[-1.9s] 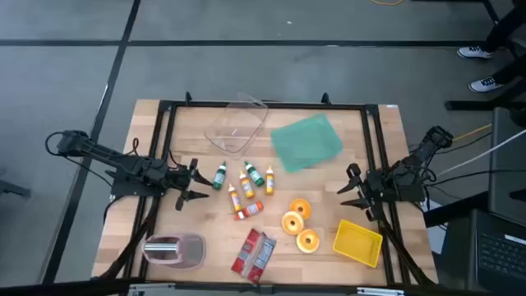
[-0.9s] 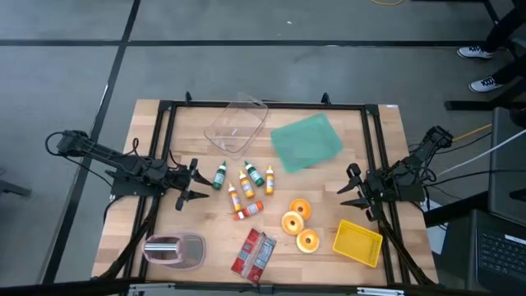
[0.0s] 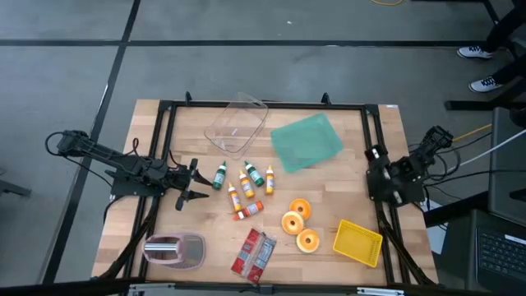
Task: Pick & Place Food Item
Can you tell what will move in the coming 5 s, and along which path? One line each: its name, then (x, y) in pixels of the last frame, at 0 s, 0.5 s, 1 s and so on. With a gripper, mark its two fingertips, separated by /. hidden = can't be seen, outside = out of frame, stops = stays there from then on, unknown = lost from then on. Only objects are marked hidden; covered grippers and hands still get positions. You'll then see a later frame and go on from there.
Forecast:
robot's left gripper: (213, 187)/(210, 197) (214, 184)/(211, 194) (209, 155)/(207, 164) (197, 127)/(195, 140) (210, 121)/(210, 135) (212, 113)/(214, 126) (218, 115)/(220, 127) (217, 106)/(222, 115) (217, 105)/(224, 114) (203, 146)/(213, 154) (218, 167)/(228, 173)
robot's right gripper: (378, 179)/(372, 168) (376, 176)/(371, 165) (381, 154)/(375, 144) (388, 144)/(383, 131) (375, 148)/(373, 133) (352, 125)/(357, 114) (343, 121)/(350, 111) (347, 109)/(354, 100) (343, 104)/(349, 95) (341, 101)/(349, 92) (341, 98)/(349, 89)

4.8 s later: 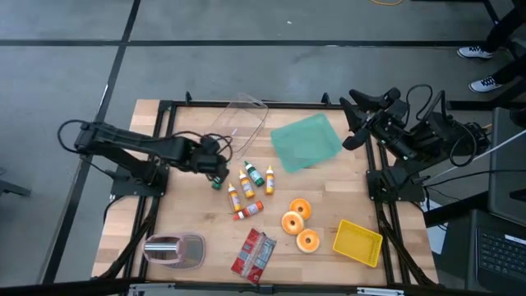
green food coloring bottle: (219, 177) (219, 177) (219, 177) (220, 177) (220, 177) (221, 179) (222, 182) (225, 181) (232, 167) (231, 121) (233, 118)
robot's left gripper: (209, 159)/(219, 166) (220, 169)/(230, 175) (216, 175)/(228, 182) (221, 162)/(232, 168) (220, 165)/(230, 170) (225, 168)/(230, 170) (227, 177)/(232, 179) (229, 172)/(234, 174) (242, 147)/(246, 149) (237, 111)/(242, 113) (237, 109)/(241, 111)

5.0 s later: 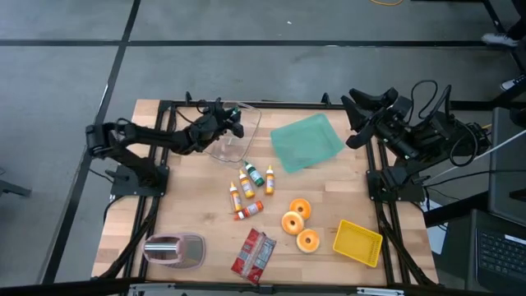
green food coloring bottle: (233, 118) (238, 119) hidden hidden hidden (242, 129) stops
robot's left gripper: (237, 109)/(241, 111) (244, 110)/(248, 113) (244, 104)/(250, 108) (251, 94)/(257, 100) (258, 144)/(258, 154) (243, 171)/(252, 174) (231, 195)/(242, 195) (228, 186)/(239, 187) (227, 190)/(237, 190) (228, 190)/(237, 189) (236, 186)/(239, 186)

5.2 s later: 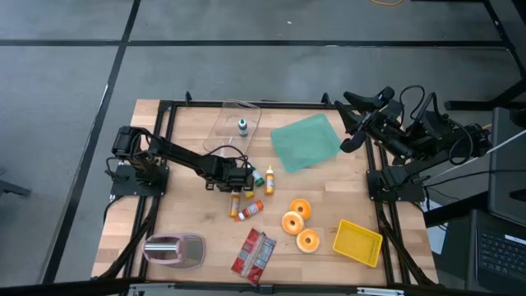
yellow food coloring bottle: (235, 203) (235, 203) (235, 203) (237, 202) (240, 196) (246, 178) (238, 136) (236, 102) (228, 97) (235, 100) (239, 104)
robot's left gripper: (235, 188)/(239, 188) (231, 192)/(242, 193) (234, 193)/(241, 193) (234, 194)/(240, 195) (246, 188)/(251, 188) (254, 167)/(258, 168) (237, 121)/(242, 124) (237, 90)/(242, 93) (230, 86)/(235, 89) (239, 91)/(244, 93) (240, 94)/(245, 97)
robot's right gripper: (336, 101)/(343, 92) (336, 101)/(343, 92) (336, 100)/(344, 91) (337, 98)/(344, 89) (336, 94)/(343, 86) (336, 90)/(343, 82) (335, 87)/(342, 79) (336, 86)/(342, 79) stops

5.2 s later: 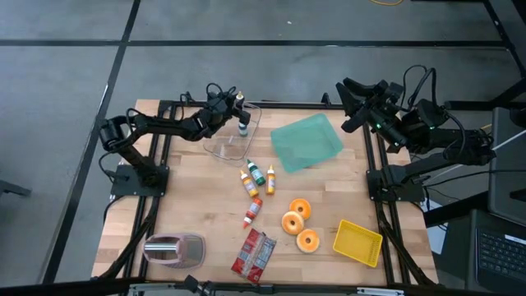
yellow food coloring bottle: (239, 105) (230, 110) (233, 115) (236, 119) (239, 124) stops
robot's left gripper: (239, 95)/(244, 98) (230, 103)/(235, 105) (228, 106)/(233, 108) (229, 106)/(236, 109) (229, 95)/(235, 99) (250, 116)/(253, 124) (242, 165)/(245, 172) (245, 197)/(248, 205) (245, 220)/(251, 223) (242, 215)/(249, 218) (252, 194)/(257, 201)
robot's right gripper: (337, 84)/(343, 78) (336, 86)/(341, 80) (335, 86)/(340, 80) (335, 86)/(340, 80) (335, 86)/(340, 80) (335, 87)/(340, 81) (332, 90)/(338, 82) (327, 98)/(332, 89) (322, 112)/(325, 101) (321, 116)/(324, 105) (321, 116)/(323, 106)

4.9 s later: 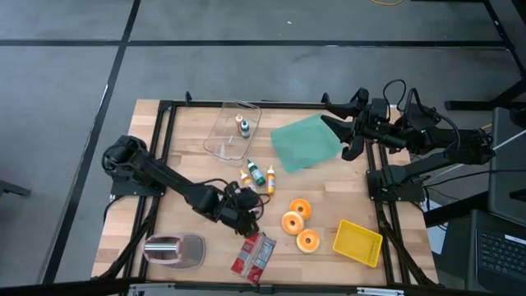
green food coloring bottle: (245, 129) (245, 129) (245, 129) (245, 129) (245, 129) (243, 130) (241, 136) (239, 141) stops
yellow food coloring bottle: (239, 123) (239, 123) (239, 123) (239, 123) (239, 123) (238, 124) (235, 130) (232, 137) stops
clear plastic container: (233, 130) (233, 130) (233, 130) (233, 130) (233, 130) (232, 131) (230, 135) (229, 138) stops
robot's left gripper: (254, 202)/(258, 210) (246, 180)/(256, 182) (245, 179)/(255, 178) (242, 175)/(252, 172) (238, 177)/(248, 174) (243, 180)/(253, 177) (245, 184)/(253, 181) (247, 184)/(255, 182) (248, 181)/(257, 179) (250, 186)/(259, 184) (249, 188)/(258, 185)
robot's right gripper: (321, 116)/(323, 106) (322, 116)/(323, 106) (321, 128)/(321, 116) (320, 147)/(317, 134) (318, 149)/(316, 137) (318, 146)/(315, 134) (316, 138)/(315, 127) stops

